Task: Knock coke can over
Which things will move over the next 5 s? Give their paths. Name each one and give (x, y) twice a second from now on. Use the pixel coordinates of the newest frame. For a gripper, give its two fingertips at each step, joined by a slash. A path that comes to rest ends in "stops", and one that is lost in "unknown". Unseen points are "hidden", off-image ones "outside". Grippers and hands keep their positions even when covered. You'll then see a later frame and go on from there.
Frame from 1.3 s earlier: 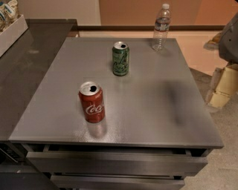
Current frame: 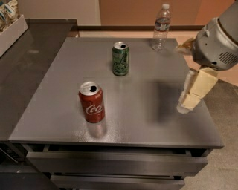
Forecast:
red Coca-Cola can: (92, 102) (92, 102) (92, 102) (92, 102) (92, 102) (92, 102) (92, 102) (93, 102) (95, 96) (99, 88) (107, 84)
robot gripper: (181, 110)/(176, 49) (157, 116)/(151, 56) (135, 121)/(131, 62) (119, 124)/(117, 67) (113, 124)/(112, 70) (99, 124)/(98, 71) (90, 123)/(88, 75) (86, 117)/(83, 82) (87, 107)/(86, 80) (89, 97)/(89, 72) (97, 92)/(97, 70)

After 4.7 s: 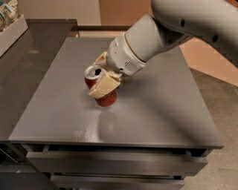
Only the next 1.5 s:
red Coca-Cola can: (100, 86) (110, 83) (118, 85) (122, 92)
robot gripper: (90, 94)/(90, 69) (100, 91)/(100, 70) (108, 93)/(108, 74) (113, 102)/(113, 83)

